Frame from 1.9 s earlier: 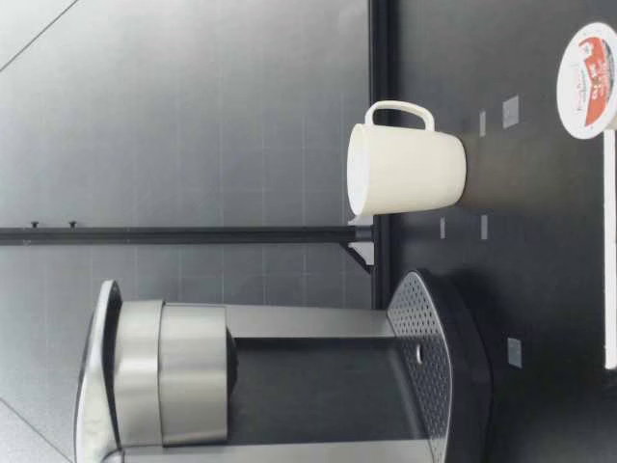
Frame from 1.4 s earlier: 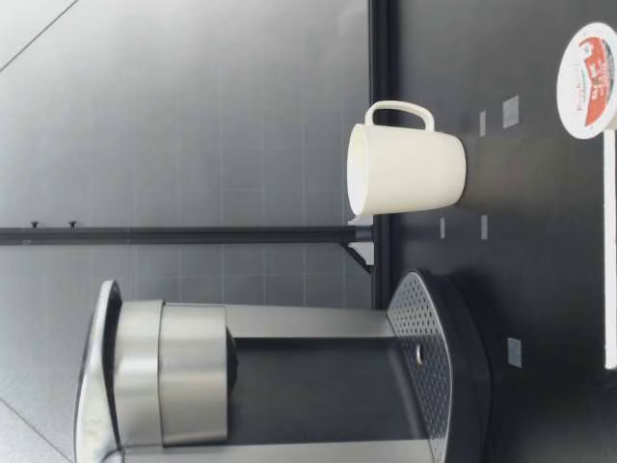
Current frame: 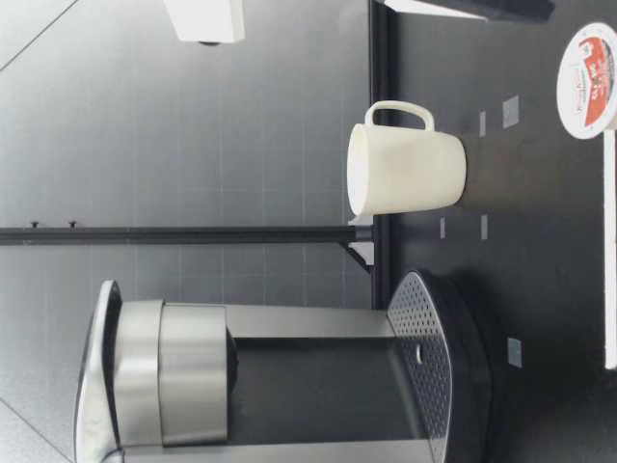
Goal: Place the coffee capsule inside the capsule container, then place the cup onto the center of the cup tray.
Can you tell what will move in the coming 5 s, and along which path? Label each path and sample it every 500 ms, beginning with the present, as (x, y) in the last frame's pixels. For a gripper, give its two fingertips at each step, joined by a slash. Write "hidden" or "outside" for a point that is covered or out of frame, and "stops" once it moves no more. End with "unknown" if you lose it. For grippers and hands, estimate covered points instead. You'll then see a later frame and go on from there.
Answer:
white coffee capsule: (609, 83) (609, 83) (610, 84) (611, 86) (609, 89) (479, 109) (383, 103) (378, 92) (391, 81) stops
right gripper: (615, 0)/(550, 14) (615, 13)/(553, 50) (615, 30)/(559, 71) (615, 49)/(565, 87) (615, 66)/(568, 102) (479, 82)/(437, 113) (375, 82)/(349, 102) (369, 73)/(345, 92) (383, 64)/(357, 83) stops
left gripper: outside outside outside outside outside (58, 434)/(62, 440) (146, 409)/(147, 415) (165, 380)/(162, 384) (162, 351)/(154, 353) (137, 350)/(133, 353) (112, 349)/(110, 353)

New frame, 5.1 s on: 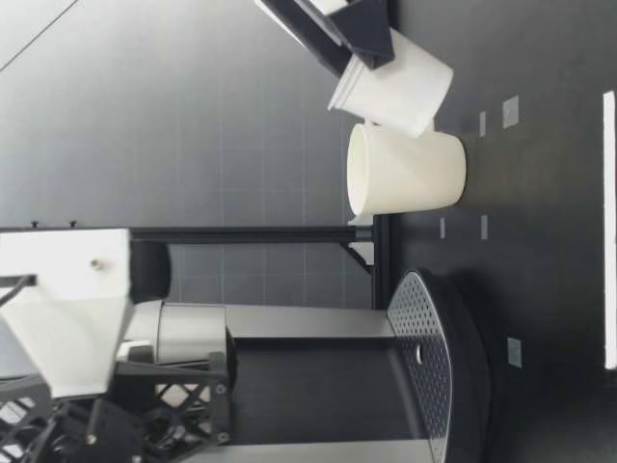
white coffee capsule: (391, 81) (380, 88) (350, 105) (306, 123) (187, 174) (117, 219) (47, 264) (74, 304) (99, 323) (113, 329) (126, 333)
silver coffee machine lid: (116, 376) (89, 380) (71, 386) (46, 394) stops
right gripper: (383, 64)/(357, 83) (370, 71)/(346, 88) (336, 89)/(320, 99) (287, 108)/(281, 104) (162, 156)/(185, 135) (94, 212)/(111, 194) (27, 267)/(38, 253) (61, 313)/(66, 298) (93, 333)/(94, 316) (113, 341)/(111, 323) (100, 329)/(101, 312)
left gripper: (106, 349)/(104, 353) (30, 360)/(29, 364) (0, 371)/(2, 376) outside outside outside outside outside outside outside outside

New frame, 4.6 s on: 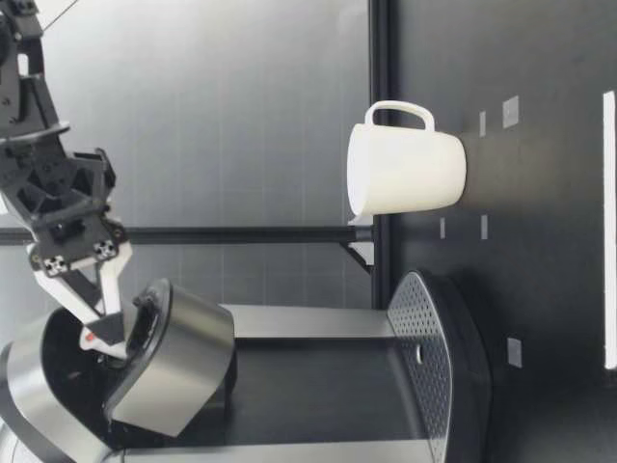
white coffee capsule: (116, 330) (128, 334) (136, 337) (136, 337) (136, 337) hidden hidden hidden hidden hidden hidden
silver coffee machine lid: (46, 394) (46, 394) (46, 394) (46, 394) (60, 389) (94, 378) (104, 376) (119, 376) stops
right gripper: (117, 342)/(115, 324) (96, 326)/(97, 309) (66, 287)/(70, 275) (31, 228)/(38, 215) (15, 195)/(28, 176) (11, 177)/(25, 159) (12, 156)/(28, 140) (26, 152)/(42, 136) (94, 131)/(100, 121) (210, 88)/(198, 92) (277, 65)/(262, 79)
left gripper: outside outside outside outside outside (10, 421)/(16, 422) (37, 371)/(42, 376) (66, 352)/(72, 355) (54, 346)/(61, 349) (59, 389)/(66, 394) (17, 441)/(22, 445)

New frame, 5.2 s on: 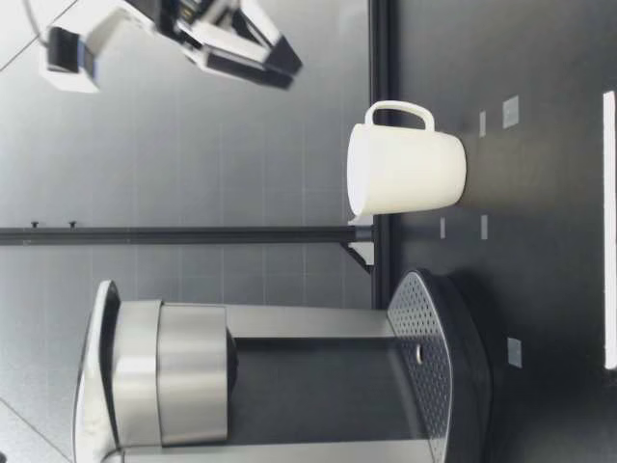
cream mug: (405, 164) (405, 164) (405, 164) (405, 164) (402, 166) (345, 195) (342, 294) (350, 319) (359, 335) (368, 338) (371, 337)
right gripper: (300, 68)/(288, 86) (354, 97)/(339, 108) (382, 107)/(367, 119) (398, 116)/(389, 122) (399, 121)/(397, 123) (345, 146)/(342, 148) (348, 248)/(353, 251) (354, 273)/(355, 273) (362, 289)/(361, 288) (366, 293)/(370, 294) (337, 261)/(341, 261)

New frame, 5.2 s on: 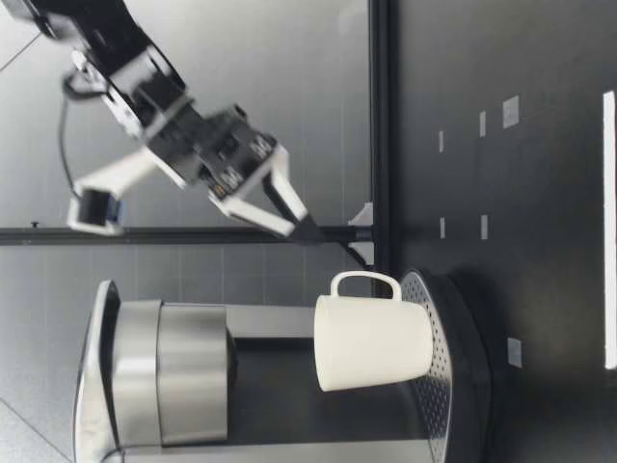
right gripper: (318, 240)/(320, 238) (297, 196)/(296, 194) (306, 183)/(305, 181) (306, 183)/(305, 181) (307, 183)/(306, 181) (307, 183)/(306, 181) (309, 182)/(308, 180) (311, 180)/(310, 178) (282, 177)/(282, 175) (233, 173)/(234, 170) (161, 144)/(166, 141)
left gripper: outside (26, 405)/(31, 411) (51, 371)/(55, 377) (70, 369)/(73, 374) (74, 368)/(77, 373) (59, 355)/(62, 360) (60, 345)/(64, 351) (75, 339)/(79, 345) outside outside outside

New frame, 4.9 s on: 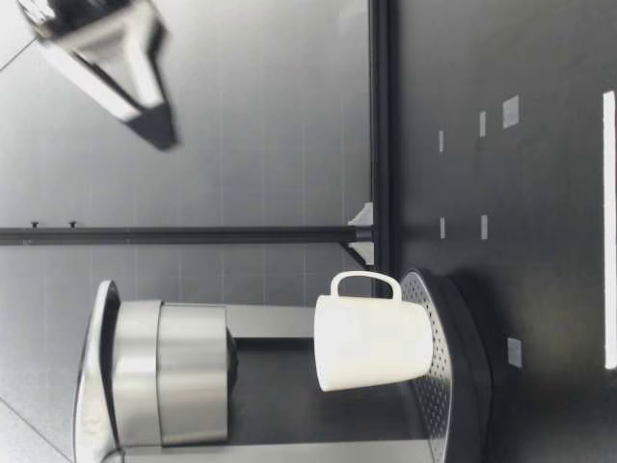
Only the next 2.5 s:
right gripper: (169, 148)/(174, 145) (121, 125)/(128, 122) (73, 103)/(82, 100) (56, 95)/(66, 92) stops

